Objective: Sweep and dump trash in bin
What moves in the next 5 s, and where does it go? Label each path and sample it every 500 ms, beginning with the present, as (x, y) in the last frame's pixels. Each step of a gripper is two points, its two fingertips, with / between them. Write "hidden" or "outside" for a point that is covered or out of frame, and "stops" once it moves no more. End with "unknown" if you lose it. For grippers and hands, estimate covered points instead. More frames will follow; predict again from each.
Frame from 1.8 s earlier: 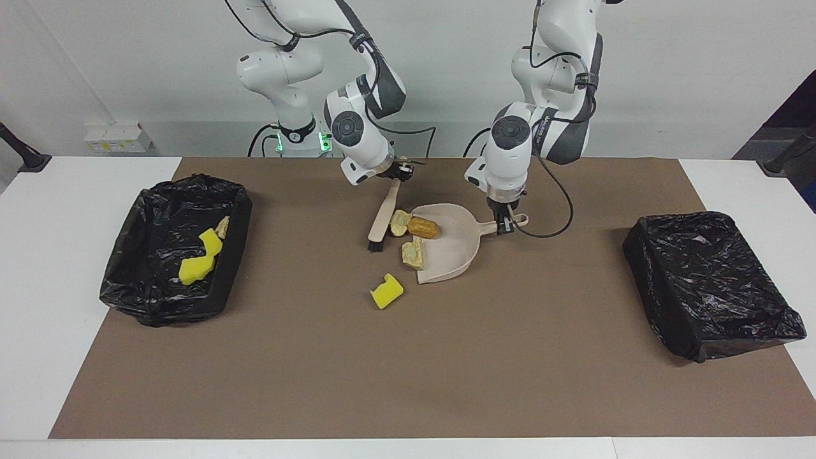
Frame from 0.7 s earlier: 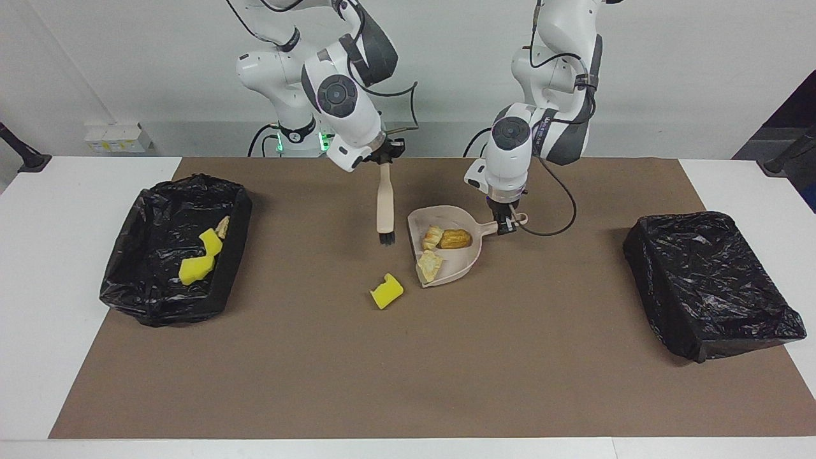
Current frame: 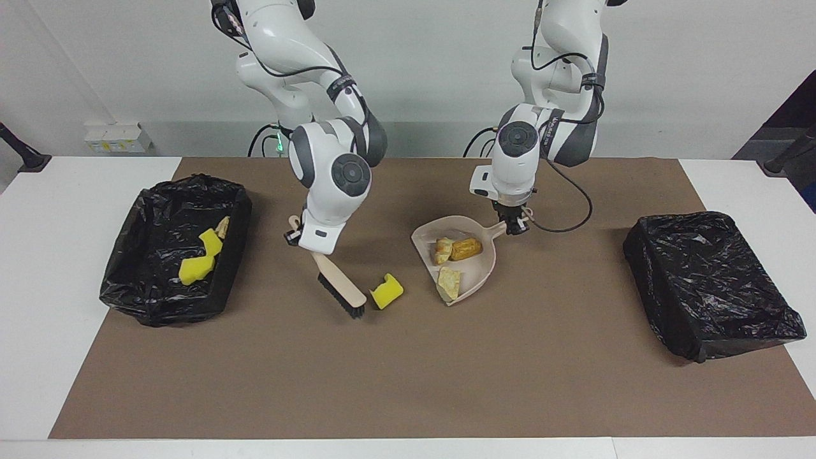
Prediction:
beige hand brush with black bristles: (331, 274) (385, 269) (416, 255) (406, 237) (379, 221) (361, 207) (388, 197) (426, 196) stops
beige dustpan: (459, 256) (459, 256) (454, 257) (446, 261) (444, 266) (472, 264) (535, 254) (615, 236) (686, 228) (745, 238) (760, 265)
yellow sponge piece: (386, 292) (414, 276) (437, 260) (433, 262) (431, 266) (458, 264) (523, 253) (604, 236) (672, 227) (722, 237) (708, 269)
small golden pastry piece: (444, 250) (444, 250) (434, 240) (427, 241) (425, 246) (449, 243) (510, 230) (588, 212) (654, 204) (705, 215) (701, 247)
brown oval bread roll: (465, 249) (465, 249) (459, 241) (451, 245) (452, 251) (479, 250) (542, 241) (623, 225) (693, 216) (747, 224) (736, 256)
pale yellow bread chunk: (449, 283) (449, 283) (458, 279) (451, 282) (453, 287) (480, 288) (543, 280) (624, 262) (696, 252) (753, 261) (752, 290)
robot's left gripper: (503, 225)/(509, 233) (503, 226)/(509, 234) (497, 226)/(503, 235) (490, 235)/(496, 243) (487, 244)/(493, 253) (518, 246)/(523, 256) (591, 239)/(597, 250) (674, 224)/(681, 236) (747, 209)/(755, 220) outside outside
robot's right gripper: (303, 244)/(311, 240) (354, 242)/(361, 238) (393, 228)/(401, 223) (380, 208)/(388, 204) (358, 185)/(367, 181) (347, 166)/(357, 164) (383, 157)/(392, 156) (421, 163)/(430, 162) (418, 167)/(427, 167) (415, 171)/(425, 170) (404, 179)/(435, 175)

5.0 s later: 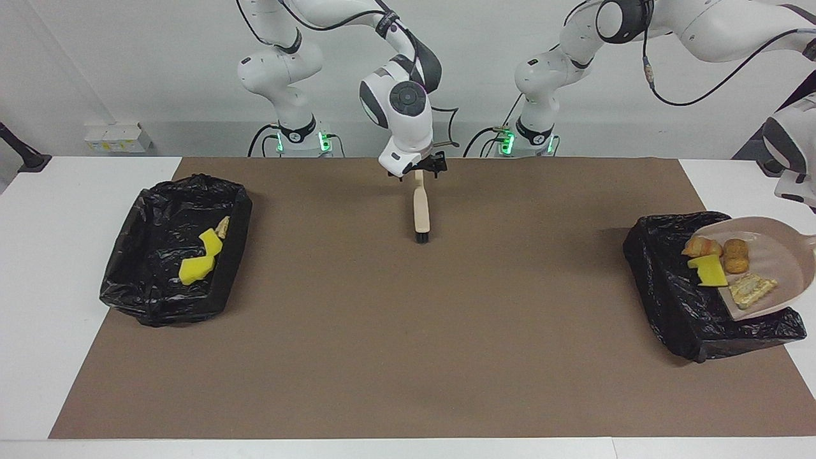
beige dustpan: (760, 265) (785, 245) (790, 228) (753, 234) (674, 248) (590, 263) (501, 285) (449, 306) (435, 311) stops
brown oval bread roll: (736, 256) (721, 264) (720, 264) (720, 264) hidden (720, 264) stops
pale yellow bread chunk: (752, 291) (732, 293) (749, 300) stops
robot's left gripper: outside outside outside outside (734, 204)/(744, 215) (632, 218)/(643, 226) (524, 224)/(535, 230) (448, 252)/(460, 255) (431, 257)/(444, 257) (446, 252)/(481, 246) (506, 261)/(543, 256)
robot's right gripper: (403, 179)/(435, 176) (345, 203)/(383, 203) (270, 195)/(313, 198) (205, 146)/(250, 153) (139, 128)/(181, 138) (156, 144)/(203, 146) (159, 158)/(204, 163) (165, 158)/(209, 162) (193, 154)/(236, 158) (187, 152)/(231, 157) (176, 159)/(219, 163)

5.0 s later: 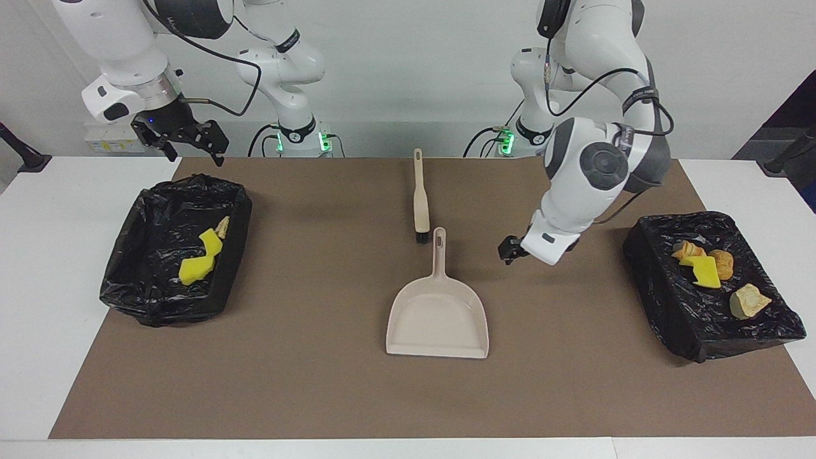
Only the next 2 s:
robot's left gripper: (507, 261)/(544, 256) (580, 251)/(620, 250) (607, 229)/(649, 229) (609, 190)/(652, 192) (611, 179)/(655, 181)

